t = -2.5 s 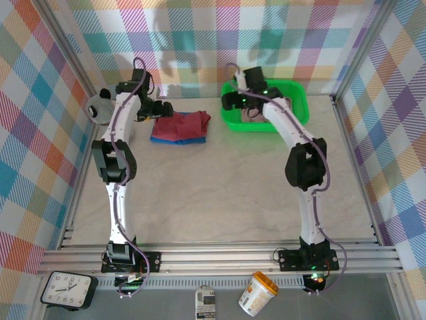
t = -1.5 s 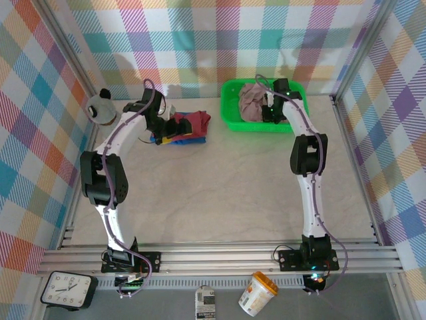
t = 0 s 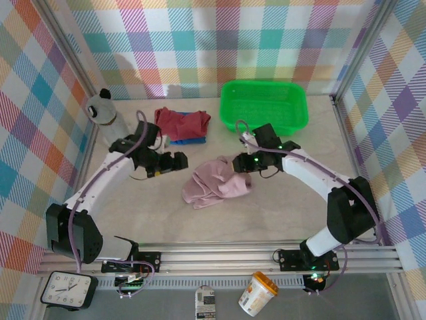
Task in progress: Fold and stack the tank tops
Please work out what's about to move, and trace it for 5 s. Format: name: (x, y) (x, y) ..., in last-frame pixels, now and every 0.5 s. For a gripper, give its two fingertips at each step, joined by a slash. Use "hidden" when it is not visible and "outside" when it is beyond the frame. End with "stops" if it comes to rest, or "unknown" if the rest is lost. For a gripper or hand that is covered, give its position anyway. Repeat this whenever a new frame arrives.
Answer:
pink tank top: (218, 181) (220, 182) (222, 182) (233, 176) (255, 168) (256, 182) (231, 186) (230, 185) stops
robot's left gripper: (165, 171)/(185, 166) (180, 203)/(198, 201) (189, 199)/(200, 199) (204, 187)/(205, 187) (237, 175)/(237, 175) (197, 196)/(198, 195) (166, 187)/(173, 186) (161, 213)/(173, 209) (165, 201)/(176, 197) (166, 197)/(175, 195) (171, 199)/(175, 198)
robot's right gripper: (234, 167)/(241, 166) (244, 182)/(256, 181) (248, 195)/(261, 194) (263, 175)/(264, 175) (299, 120)/(299, 120) (246, 134)/(246, 134) (233, 156)/(243, 154) (240, 200)/(251, 197) (245, 203)/(253, 201) (248, 198)/(250, 197) (251, 196)/(252, 196)

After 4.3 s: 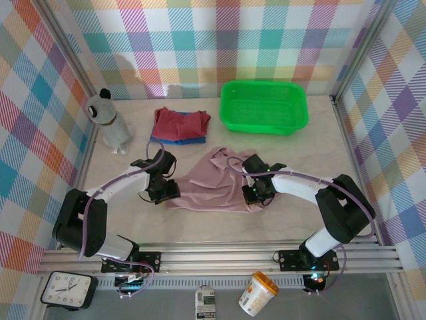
pink tank top: (230, 185) (230, 184) (228, 179) (237, 177) (242, 182) (246, 182) (247, 182) (243, 177) (244, 177) (246, 180) (246, 181)
robot's left gripper: (166, 200)/(175, 197) (165, 199)/(175, 197) (176, 194)/(176, 194) (236, 208)/(238, 208) (247, 212)/(257, 214) (185, 200)/(196, 198) (191, 204)/(201, 201) (200, 195)/(200, 194) (193, 176)/(196, 176) (211, 199)/(222, 201) (196, 211)/(205, 210)
robot's right gripper: (248, 200)/(250, 199) (250, 197)/(251, 197) (256, 185)/(257, 185) (279, 154)/(279, 154) (274, 167)/(283, 167) (252, 215)/(262, 215) (253, 225)/(256, 224) (259, 196)/(260, 196) (265, 191)/(266, 191) (279, 200)/(279, 200) (279, 203)/(279, 204)

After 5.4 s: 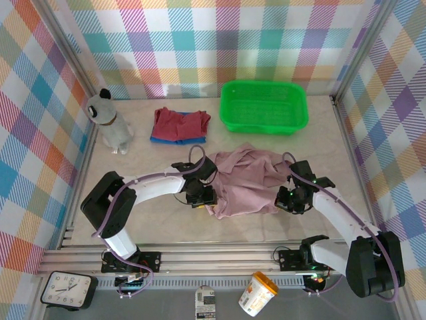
pink tank top: (246, 181) (239, 163) (232, 145) (239, 127) (245, 126) (216, 159) (190, 191) (176, 193) (173, 193) (173, 193) (201, 195)
robot's left gripper: (204, 205)/(213, 204) (206, 209)/(206, 209) (179, 146)/(179, 146) (162, 85)/(163, 85) (187, 66)/(187, 65) (154, 150)/(154, 150) (125, 160)/(125, 160) (116, 158)/(120, 158) (118, 169)/(129, 166) (144, 192)/(153, 189) (165, 189)/(174, 186)
robot's right gripper: (278, 205)/(278, 205) (278, 204)/(278, 204) (292, 142)/(292, 142) (296, 88)/(296, 88) (311, 85)/(311, 85) (217, 204)/(218, 203) (158, 230)/(158, 230) (143, 238)/(145, 230) (212, 182)/(221, 176) (231, 185)/(240, 182) (258, 187)/(269, 189)

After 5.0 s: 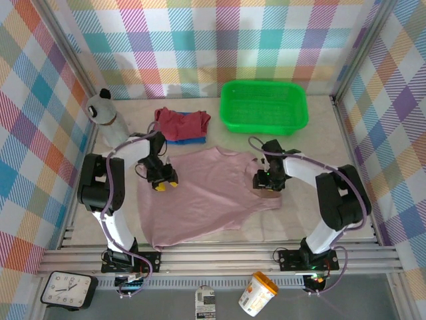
robot's left gripper: (165, 189)/(174, 186) (143, 174)/(153, 169) (143, 164)/(150, 161) (141, 163)/(148, 161) (141, 162)/(146, 160) (143, 160)/(144, 160) (141, 150)/(141, 150) (141, 158)/(141, 158) (145, 183)/(145, 183) (142, 193)/(144, 192) (140, 197)/(148, 194)
robot's right gripper: (257, 187)/(268, 188) (259, 169)/(271, 170) (219, 152)/(227, 146) (216, 151)/(224, 144) (215, 152)/(220, 147) (217, 150)/(217, 149) (216, 145)/(217, 145) (219, 153)/(219, 152) (221, 167)/(222, 165) (222, 178)/(225, 175) (230, 167)/(237, 163)

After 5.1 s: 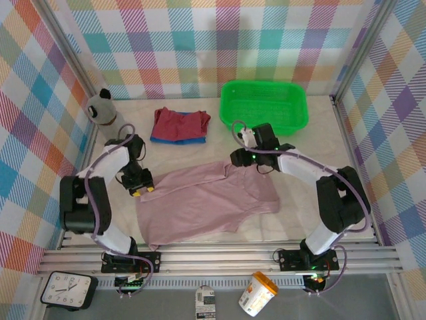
pink tank top: (203, 201) (203, 198) (203, 195) (203, 190) (204, 187) (207, 184) (209, 182) (211, 179) (215, 179) stops
robot's left gripper: (141, 194)/(150, 191) (152, 190)/(160, 187) (154, 188)/(161, 185) (149, 185)/(159, 181) (147, 223)/(157, 215) (152, 221)/(155, 218) (160, 197)/(160, 197) (175, 175)/(182, 174) (159, 191)/(169, 188) (163, 195)/(170, 192) (164, 188)/(166, 187)
robot's right gripper: (231, 159)/(239, 156) (229, 167)/(234, 166) (231, 160)/(234, 159) (229, 164)/(237, 159) (227, 207)/(232, 196) (228, 218)/(230, 207) (229, 213)/(229, 212) (232, 191)/(232, 190) (237, 191)/(238, 191) stops

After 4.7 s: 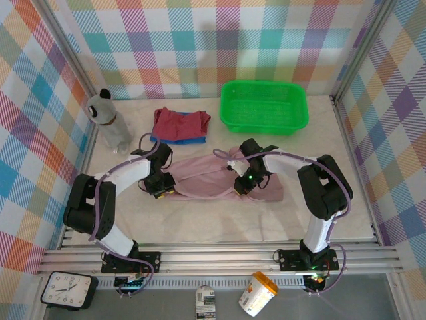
robot's left gripper: (163, 195)/(169, 192) (164, 186)/(166, 185) (164, 185)/(165, 184) (153, 177)/(153, 177) (144, 199)/(144, 199) (149, 215)/(150, 215) (151, 195)/(151, 195) (146, 195)/(146, 195) (139, 201)/(145, 199) (156, 190)/(164, 187) (164, 196)/(171, 194)
robot's right gripper: (237, 192)/(238, 191) (238, 192)/(238, 191) (238, 192)/(238, 191) (238, 191)/(238, 191) (236, 199)/(236, 198) (237, 206)/(237, 205) (231, 190)/(232, 189) (228, 185)/(229, 185) (234, 178)/(238, 174) (255, 198)/(261, 194) (260, 185)/(264, 183)

